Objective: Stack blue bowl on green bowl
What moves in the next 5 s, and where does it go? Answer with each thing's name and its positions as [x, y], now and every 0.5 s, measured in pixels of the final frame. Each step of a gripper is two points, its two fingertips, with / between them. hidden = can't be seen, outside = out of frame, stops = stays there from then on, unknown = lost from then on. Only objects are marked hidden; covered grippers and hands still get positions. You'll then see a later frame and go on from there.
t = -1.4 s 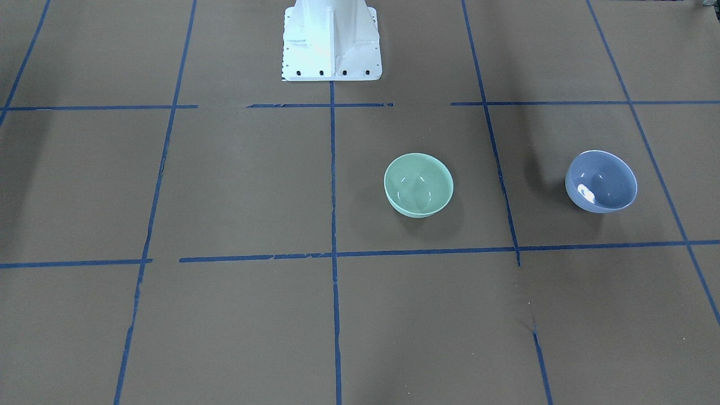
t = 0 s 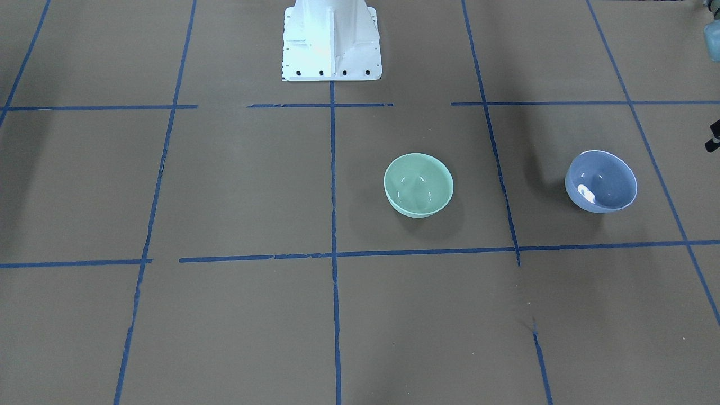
blue bowl: [601, 181] [601, 181] [598, 179] [594, 176] [591, 173] [526, 183] [476, 182] [429, 178] [421, 179] stops
robot's left gripper: outside/[691, 154] [670, 175]/[635, 174] [646, 181]/[625, 181] [633, 181]/[632, 181] [623, 171]/[622, 171] [565, 174]/[564, 174] [475, 169]/[474, 169] [452, 163]/[451, 164] [450, 163]/[449, 164] [471, 149]/[444, 157] [599, 152]/[557, 155]

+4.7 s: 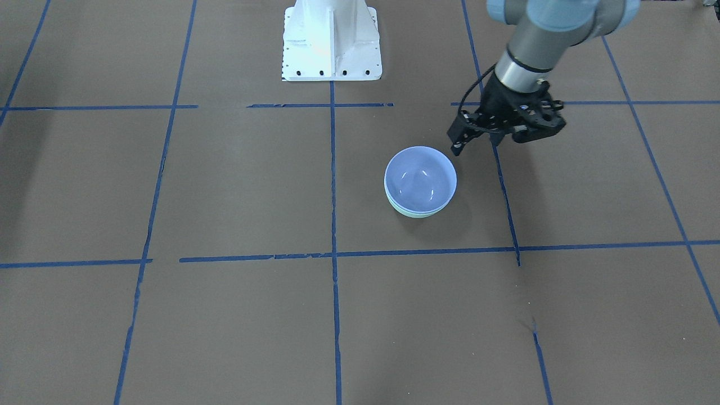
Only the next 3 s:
robot's left gripper: [508, 146]/[471, 153] [678, 149]/[632, 148] outside outside outside stops

